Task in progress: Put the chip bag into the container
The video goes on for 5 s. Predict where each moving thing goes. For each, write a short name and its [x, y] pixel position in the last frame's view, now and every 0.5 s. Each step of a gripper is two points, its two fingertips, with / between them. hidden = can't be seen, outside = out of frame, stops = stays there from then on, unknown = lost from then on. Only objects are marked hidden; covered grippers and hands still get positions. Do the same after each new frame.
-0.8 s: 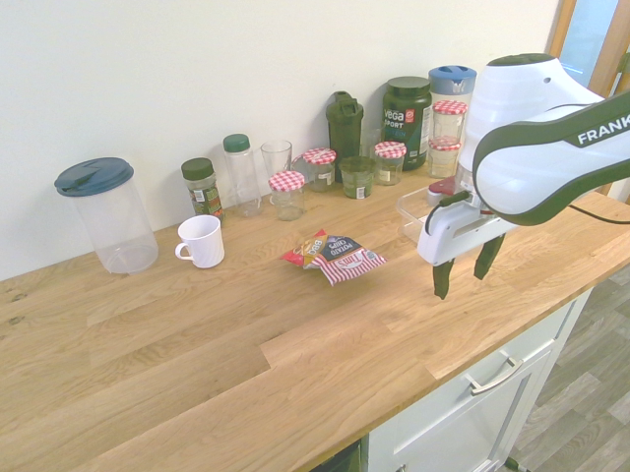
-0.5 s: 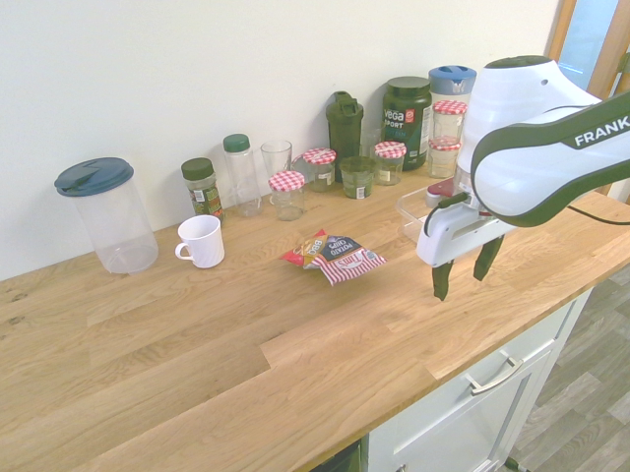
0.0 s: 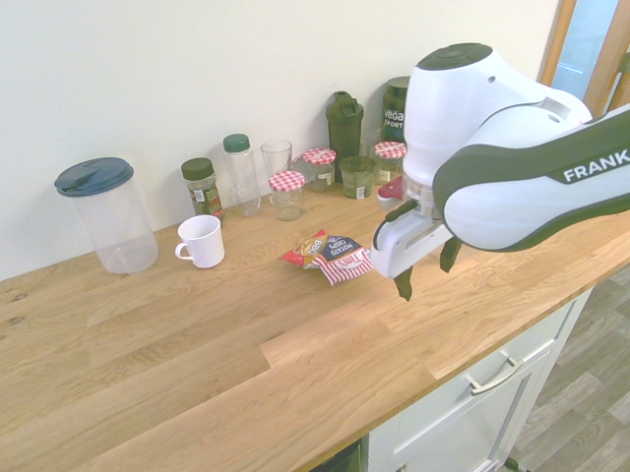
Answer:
potato chip bag: [335, 257] [335, 257] hidden hidden hidden hidden hidden hidden [358, 177] [400, 167] [440, 165]
robot gripper: [408, 300]/[445, 271] [359, 300]/[395, 268] [331, 297]/[366, 263] [317, 290]/[352, 255] [316, 284]/[349, 251] [321, 281]/[349, 249] [326, 270]/[339, 258] [329, 257]/[340, 247] [348, 212]/[358, 204] [404, 172]/[414, 164] [447, 169]/[456, 161]

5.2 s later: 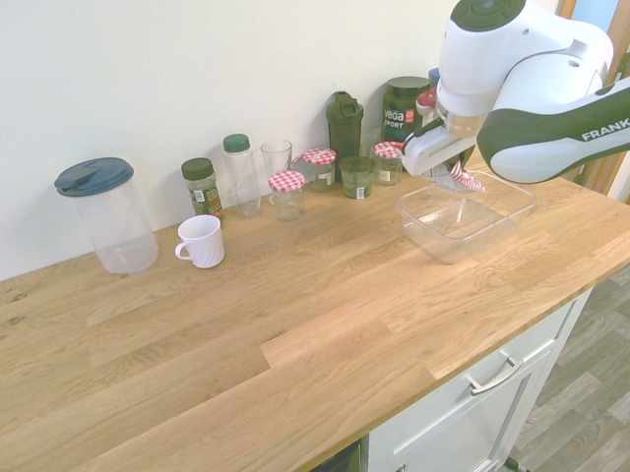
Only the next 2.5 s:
potato chip bag: [445, 170] [447, 187] [445, 197] [443, 207] [441, 212] [439, 211]
robot gripper: [453, 173]/[463, 165] [455, 190]/[465, 183] [454, 206]/[467, 195] [451, 222]/[469, 206] [448, 228]/[471, 209] [444, 223]/[471, 203]

